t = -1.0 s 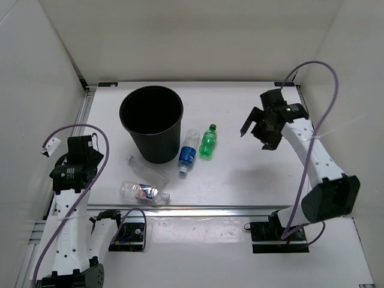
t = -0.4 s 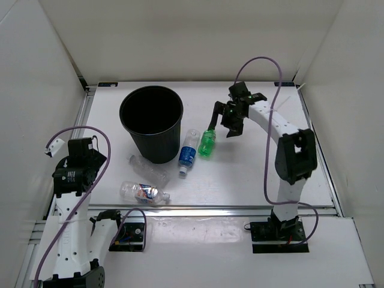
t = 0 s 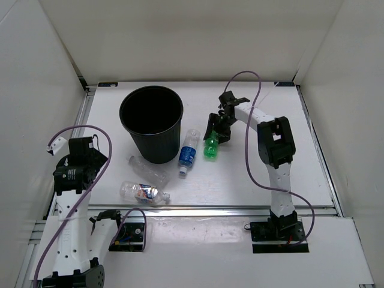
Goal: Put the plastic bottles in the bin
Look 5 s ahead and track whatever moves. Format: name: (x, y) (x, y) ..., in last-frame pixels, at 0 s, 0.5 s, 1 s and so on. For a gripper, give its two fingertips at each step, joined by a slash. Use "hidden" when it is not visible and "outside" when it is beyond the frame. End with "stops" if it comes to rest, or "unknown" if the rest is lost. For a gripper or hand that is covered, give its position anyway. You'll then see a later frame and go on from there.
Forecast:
green plastic bottle: (212, 143) (215, 105) (159, 104) (154, 130) hidden hidden hidden hidden hidden hidden hidden
clear bottle with multicolored label: (143, 193) (143, 193) (143, 193) (143, 193) (143, 193) (140, 188) (128, 168) (121, 110) (154, 106) hidden hidden
robot's left gripper: (81, 179)/(97, 161) (86, 182)/(101, 163) (98, 175)/(112, 157) (113, 179)/(127, 162) (126, 195)/(139, 176) (130, 201)/(141, 183) (113, 163)/(121, 150) (104, 109)/(112, 96) (131, 99)/(149, 85) (89, 146)/(103, 128) (105, 172)/(118, 154)
robot's right gripper: (205, 139)/(217, 144) (207, 98)/(219, 103) (153, 92)/(170, 92) (197, 78)/(215, 81) (192, 96)/(210, 98) (193, 99)/(211, 102) (200, 99)/(217, 103) (202, 99)/(220, 103) (206, 117)/(222, 126) (186, 145)/(202, 154) (184, 145)/(193, 150)

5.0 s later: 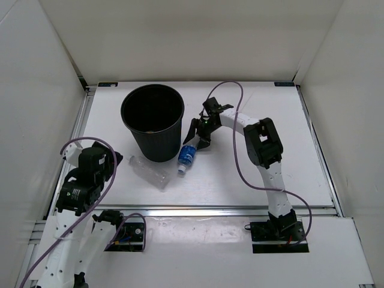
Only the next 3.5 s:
clear bottle with blue label: (189, 151) (209, 145) (174, 85) (176, 113) (177, 118) (177, 121) stops
clear unlabeled bottle: (148, 172) (148, 172) (148, 172) (148, 172) (148, 173) (148, 163) (155, 135) (162, 110)
black bin: (153, 122) (153, 122) (153, 122) (165, 118) stops
robot's left gripper: (104, 171)/(118, 153) (114, 178)/(126, 160) (125, 176)/(136, 159) (134, 175)/(146, 161) (138, 174)/(149, 162) (127, 158)/(133, 151) (97, 89)/(105, 80) (144, 84)/(166, 75)
robot's right gripper: (184, 144)/(193, 150) (205, 137)/(214, 142) (170, 64)/(185, 66) (193, 88)/(211, 91) (200, 92)/(218, 95) (210, 100)/(228, 106) (215, 102)/(232, 108) (226, 103)/(243, 110)

